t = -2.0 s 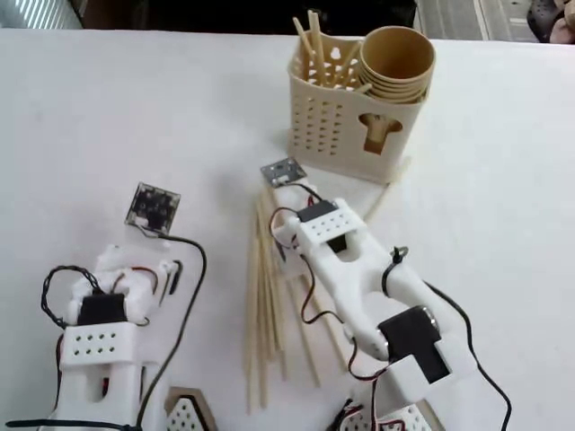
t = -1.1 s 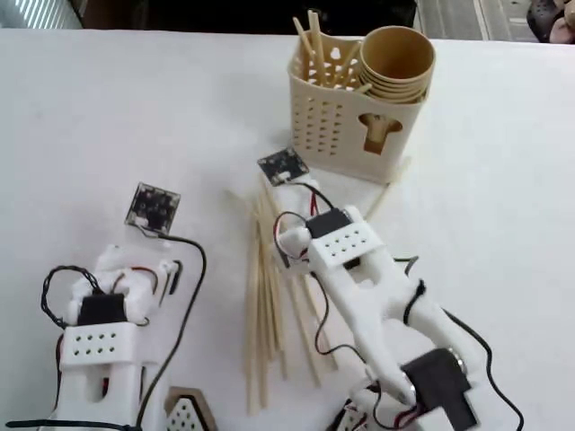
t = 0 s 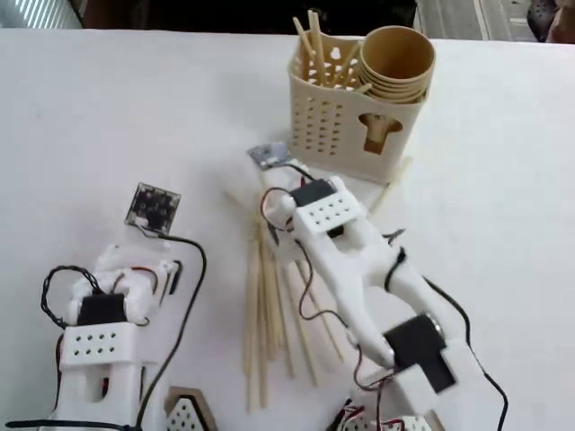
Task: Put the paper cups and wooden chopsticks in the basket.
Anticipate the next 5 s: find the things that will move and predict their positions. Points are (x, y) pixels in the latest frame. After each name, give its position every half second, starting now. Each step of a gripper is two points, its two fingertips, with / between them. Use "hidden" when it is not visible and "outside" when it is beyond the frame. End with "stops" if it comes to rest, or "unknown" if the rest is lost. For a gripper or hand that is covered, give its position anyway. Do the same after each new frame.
wooden chopstick: (301, 269) (298, 180) (338, 94) (354, 43) (347, 56) (344, 69) (342, 83) (340, 94) stops
wooden chopstick: (287, 241) (310, 186) (293, 242) (290, 249) stops
left gripper: (135, 274)/(144, 277) (135, 274)/(144, 277) (135, 274)/(144, 277) (135, 274)/(144, 277) (135, 274)/(144, 277) (135, 270)/(153, 274) (135, 265)/(164, 272) (148, 265)/(185, 277) (207, 283)/(239, 309) (225, 282)/(251, 304) (228, 276)/(251, 295)
right gripper: (284, 242)/(293, 238) (307, 205)/(316, 201) (332, 89)/(348, 91) (359, 4)/(378, 7) (348, 16)/(366, 19) (354, 76)/(369, 78) (363, 149)/(376, 149) (377, 206)/(387, 205) (400, 204)/(408, 205) stops

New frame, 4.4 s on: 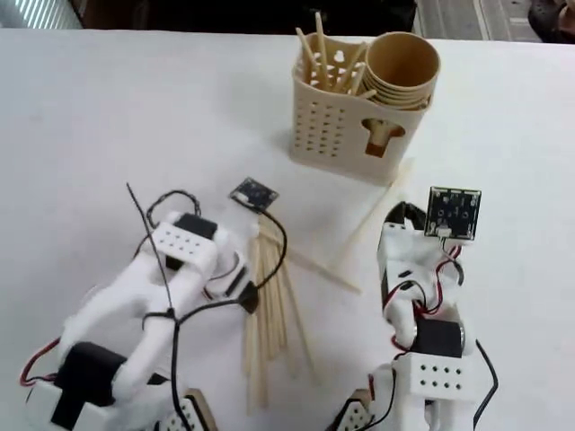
wooden chopstick: (263, 321) (263, 321) (263, 321) (263, 321) (262, 321) (248, 316) (241, 311) (242, 311) (224, 303) (220, 290) (227, 227)
wooden chopstick: (252, 323) (252, 323) (252, 323) (252, 323) (252, 323) (230, 307) (218, 297) (220, 298) (219, 297) (220, 288) (223, 281)
wooden chopstick: (264, 278) (264, 278) (264, 278) (264, 278) (264, 278) (254, 270) (248, 265) (248, 265) (245, 265) (243, 258) (243, 255)
wooden chopstick: (251, 293) (251, 293) (251, 293) (251, 293) (251, 293) (242, 293) (236, 293) (236, 293) (216, 285) hidden hidden
left gripper: (225, 283)/(252, 305) (228, 277)/(251, 297) (231, 272)/(251, 289) (234, 271)/(254, 288) (241, 281)/(261, 298) (239, 281)/(252, 291) (235, 273)/(252, 286) (234, 272)/(257, 289) (237, 277)/(249, 286) (233, 262)/(241, 268) (229, 211)/(237, 216)

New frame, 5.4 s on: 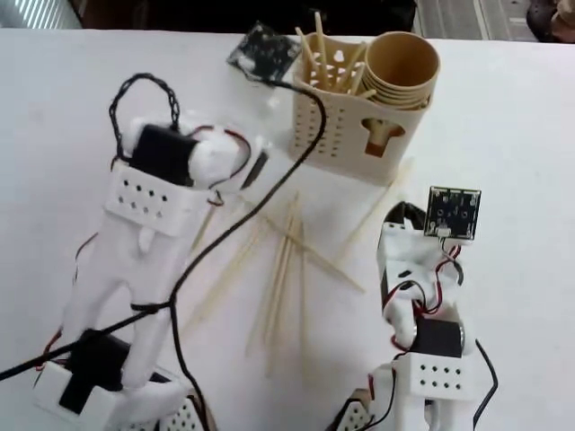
wooden chopstick: (234, 166) hidden (346, 67) (346, 88) (346, 101) stops
wooden chopstick: (226, 277) (226, 277) (226, 277) (226, 277) (226, 277) (226, 277) (226, 277) (226, 277) (238, 259) (244, 228) (252, 157)
wooden chopstick: (243, 255) (243, 255) (243, 255) (243, 255) (243, 255) (243, 255) (243, 255) (243, 255) (246, 248) (249, 223) (253, 157)
left gripper: (226, 163)/(234, 169) (283, 58)/(291, 63) (332, 40)/(341, 45) (296, 63)/(320, 79) (250, 103)/(283, 124) (215, 172)/(245, 193) (220, 228)/(246, 248) (232, 251)/(255, 270) (241, 247)/(249, 252) (240, 223)/(248, 228) (227, 179)/(236, 184)

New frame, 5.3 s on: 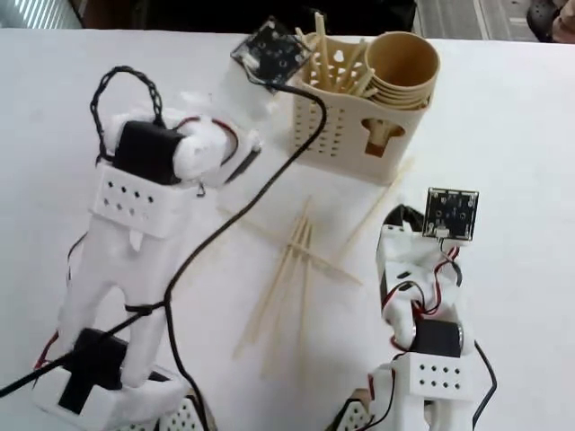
wooden chopstick: (291, 247) (291, 247) (291, 247) (291, 247) (291, 247) (291, 247) (291, 247) (291, 247) (291, 247) (291, 247) (283, 231)
wooden chopstick: (256, 99) hidden (337, 58) (339, 79) (341, 99) stops
wooden chopstick: (256, 101) hidden hidden hidden (386, 216) (391, 222) stops
left gripper: (216, 144)/(225, 149) (260, 65)/(269, 69) (322, 36)/(331, 40) (298, 49)/(319, 62) (274, 63)/(308, 83) (208, 97)/(252, 112) (131, 147)/(176, 154) (119, 198)/(155, 203) (126, 239)/(150, 243) (116, 254)/(131, 255) (112, 260)/(123, 260)
right gripper: (398, 207)/(406, 207) (398, 207)/(406, 207) (398, 207)/(406, 207) (398, 207)/(406, 207) (398, 207)/(406, 207) (398, 211)/(406, 212) (377, 222)/(397, 221) (356, 242)/(384, 238) (315, 247)/(340, 241) (266, 237)/(288, 228) (249, 220)/(266, 211)

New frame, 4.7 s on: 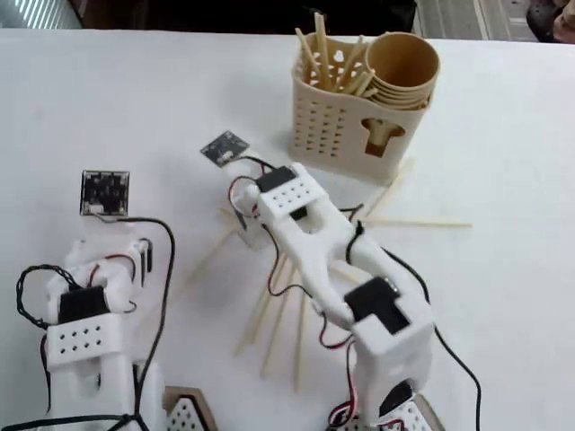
wooden chopstick: (291, 247) (278, 221) (265, 196) hidden hidden hidden hidden (337, 81) stops
left gripper: (112, 260)/(123, 260) (112, 260)/(123, 260) (112, 260)/(123, 260) (112, 260)/(123, 260) (112, 260)/(123, 260) (112, 260)/(123, 260) (117, 251)/(131, 254) (139, 246)/(164, 257) (177, 254)/(209, 273) (199, 259)/(223, 274) (205, 246)/(214, 251)
right gripper: (247, 233)/(268, 223) (250, 211)/(265, 203) (253, 189)/(262, 184) (315, 82)/(324, 80) (346, 40)/(355, 38) (343, 48)/(360, 44) (356, 76)/(383, 74) (369, 139)/(400, 138) (364, 216)/(394, 213) (359, 262)/(386, 259) (359, 263)/(386, 259)

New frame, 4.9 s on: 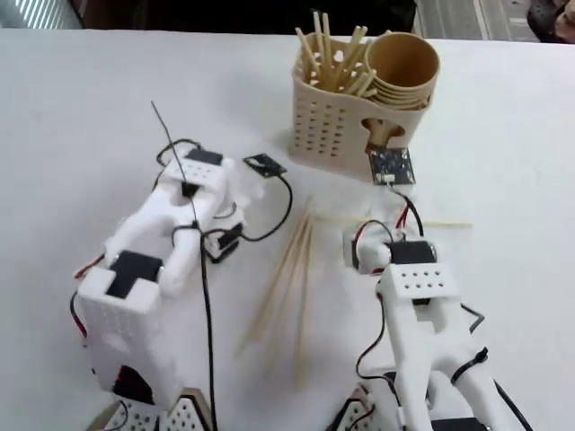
wooden chopstick: hidden (216, 189) hidden hidden hidden hidden hidden (341, 90) stops
left gripper: (207, 255)/(215, 260) (201, 209)/(209, 214) (236, 146)/(244, 151) (282, 80)/(290, 85) (328, 37)/(336, 41) (348, 36)/(357, 41) (330, 53)/(350, 65) (301, 92)/(335, 115) (266, 147)/(301, 171) (262, 203)/(295, 227) (273, 253)/(297, 273)
right gripper: (359, 262)/(386, 259) (358, 265)/(385, 262) (350, 272)/(377, 267) (341, 281)/(367, 273) (333, 287)/(358, 277) (329, 289)/(353, 278) (329, 289)/(353, 278) (338, 282)/(364, 273) (355, 270)/(382, 264) (368, 264)/(395, 261) (381, 259)/(409, 259)

